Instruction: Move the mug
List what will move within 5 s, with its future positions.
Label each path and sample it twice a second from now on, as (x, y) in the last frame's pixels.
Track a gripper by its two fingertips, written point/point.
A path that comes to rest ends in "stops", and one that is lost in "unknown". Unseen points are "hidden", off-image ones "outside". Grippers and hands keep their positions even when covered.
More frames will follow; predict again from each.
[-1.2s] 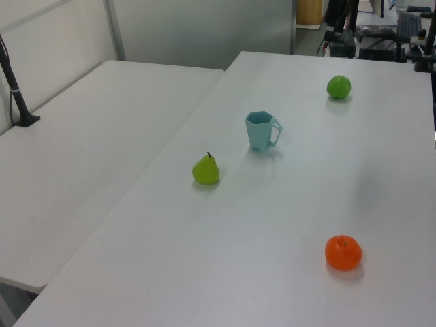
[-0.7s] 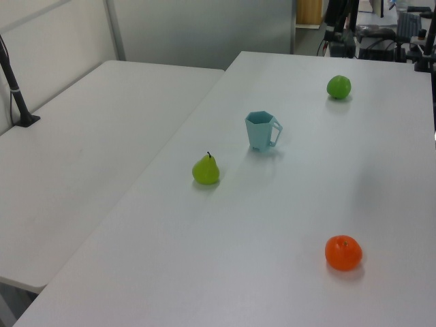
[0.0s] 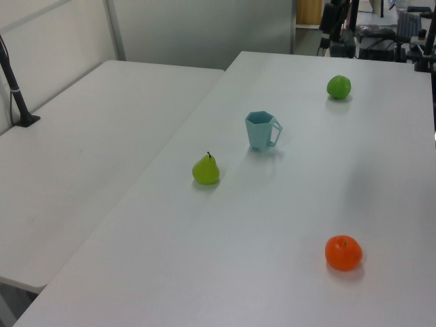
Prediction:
light blue hexagonal mug: (262, 131) (262, 131) (262, 131) (262, 131) (262, 131) (262, 131) (262, 131) (260, 130) (258, 129) (258, 119) (264, 98)
gripper: (334, 43)/(324, 51) (320, 55)/(310, 64) (299, 74)/(289, 84) (291, 95)/(282, 108) (285, 117)/(277, 132) (281, 130)/(274, 144) (279, 135)/(274, 145) (278, 137)/(275, 144) (277, 139)/(275, 142) (277, 135)/(275, 138) (280, 116)/(278, 119)

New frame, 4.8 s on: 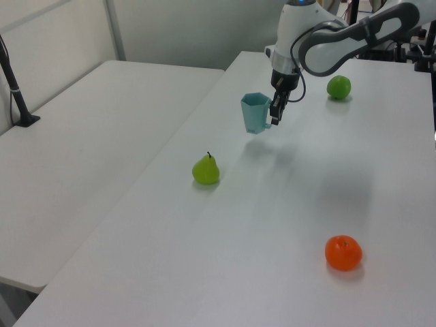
light blue hexagonal mug: (258, 112) (273, 72) (319, 51) (343, 82) (344, 117) (336, 137) (333, 141) (337, 142) stops
gripper: (277, 122)/(275, 126) (295, 85)/(292, 88) (344, 57)/(343, 60) (374, 86)/(374, 89) (369, 122)/(369, 126) (358, 143)/(358, 147) (355, 145)/(355, 150) (355, 136)/(355, 150) (351, 95)/(348, 108) (355, 47)/(344, 58) (332, 40)/(324, 51)

